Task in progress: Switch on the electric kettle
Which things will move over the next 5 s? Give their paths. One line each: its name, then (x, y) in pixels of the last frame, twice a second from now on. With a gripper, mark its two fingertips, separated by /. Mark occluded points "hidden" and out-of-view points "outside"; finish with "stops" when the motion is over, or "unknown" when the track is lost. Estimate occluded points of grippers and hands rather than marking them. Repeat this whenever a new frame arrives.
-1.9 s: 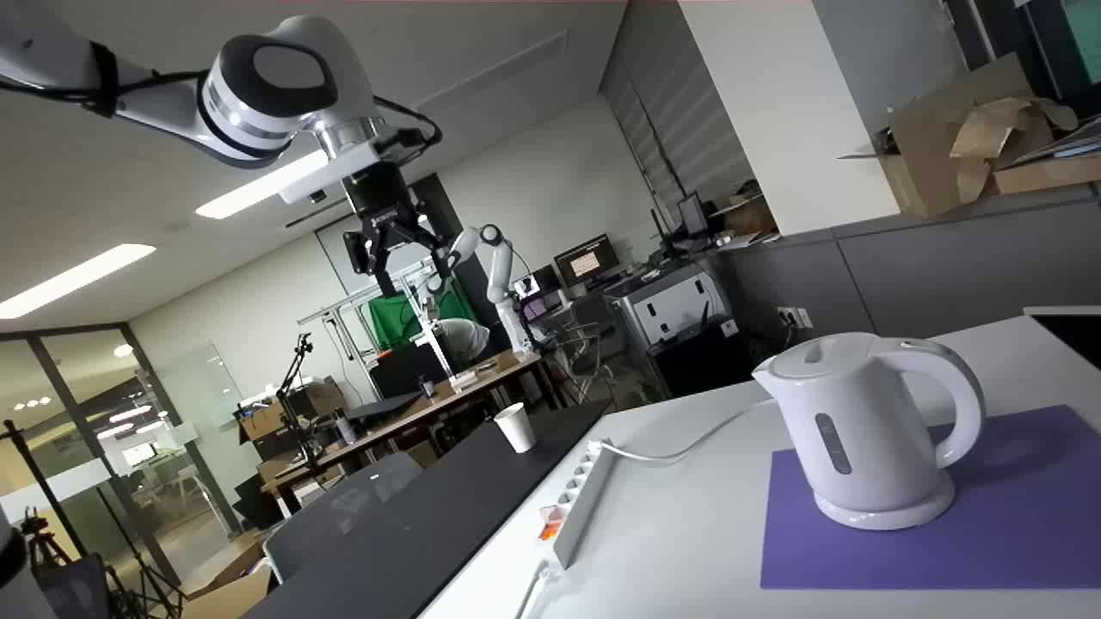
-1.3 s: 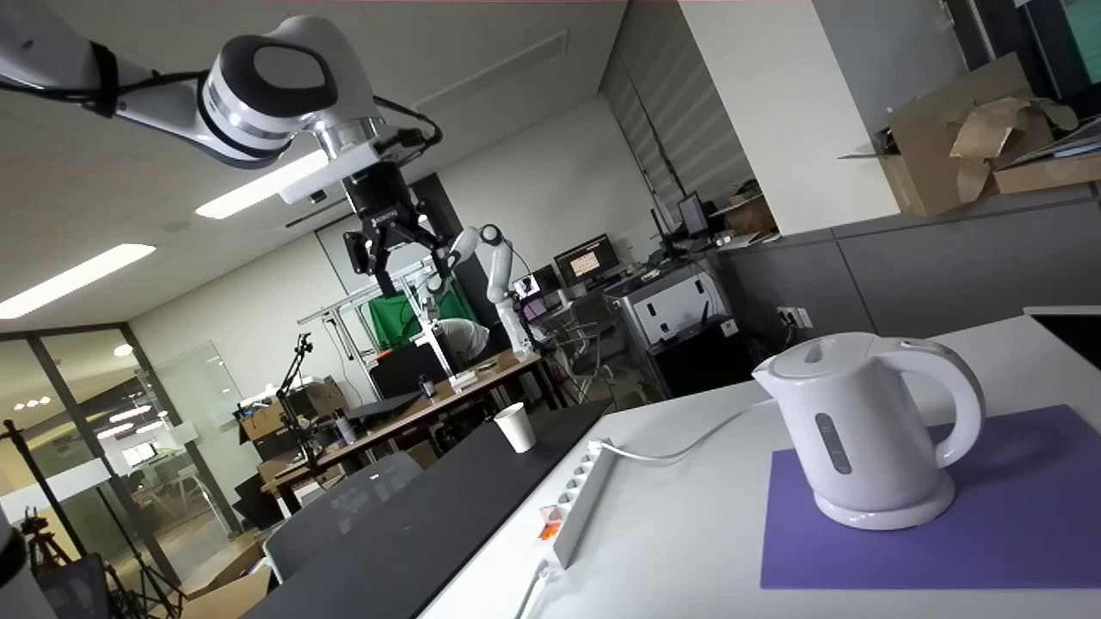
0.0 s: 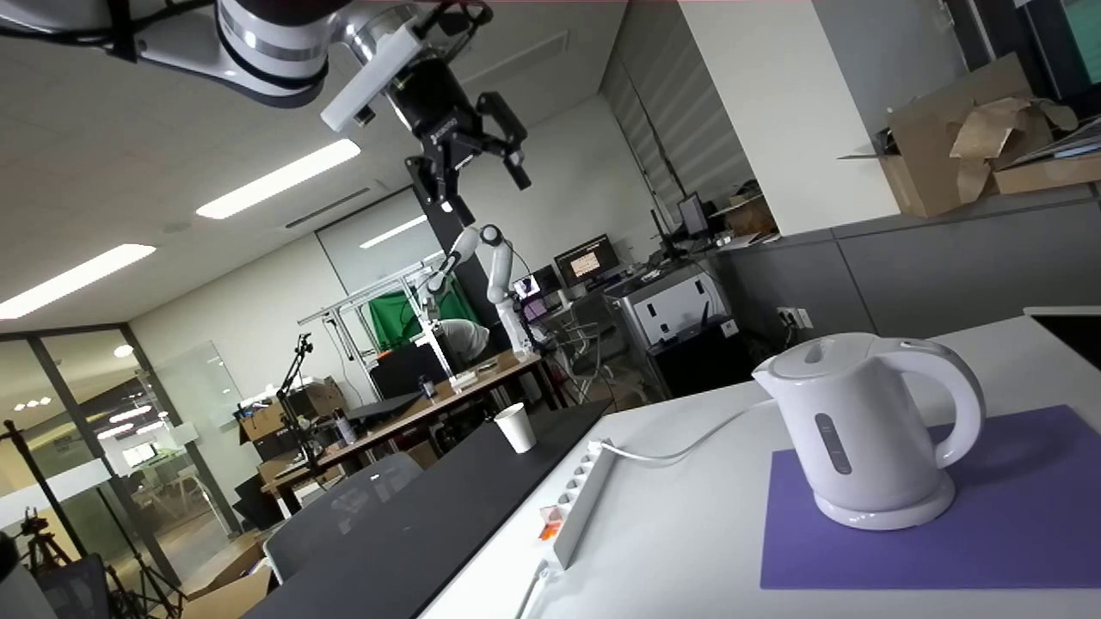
gripper: (523, 191)/(471, 226) (615, 102)/(552, 157) outside/(619, 60) outside/(637, 38) outside/(637, 37) (761, 0)/(661, 62) (852, 96)/(752, 142) (900, 138)/(840, 165) (915, 163)/(912, 165) (931, 179)/(930, 180) (931, 178)/(930, 178)

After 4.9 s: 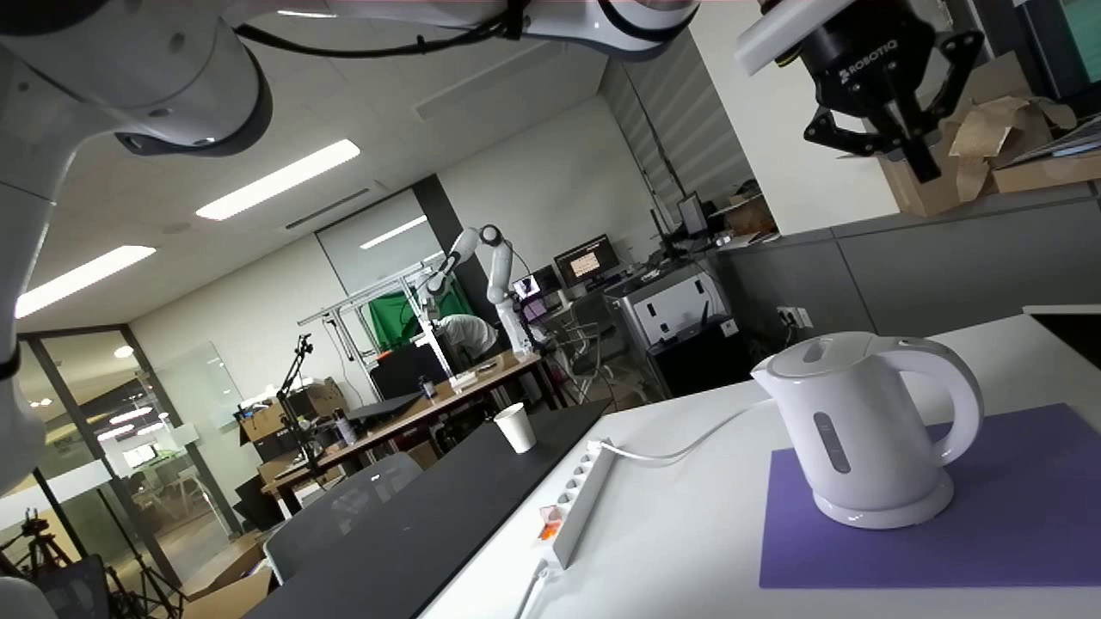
gripper: (931, 178)/(930, 178) (931, 181)/(930, 182) (948, 234)/(947, 234) (977, 297)/(975, 297) (959, 323)/(958, 323) (938, 330)/(937, 330) (936, 340)/(935, 340) (944, 345)/(943, 345) (942, 345)/(941, 345) (938, 350)/(937, 350) (948, 352)/(947, 351)

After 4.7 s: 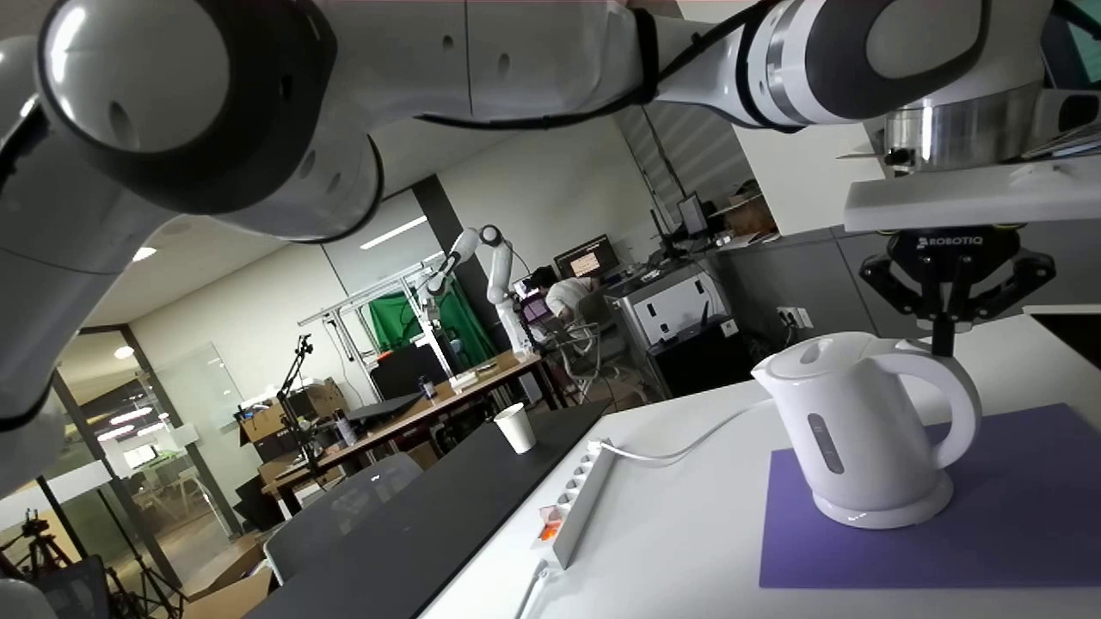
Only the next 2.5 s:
gripper: (943, 352)/(942, 352) (947, 350)/(946, 350) (933, 331)/(932, 331) (924, 257)/(923, 257) (941, 241)/(902, 252) (953, 250)/(867, 280)

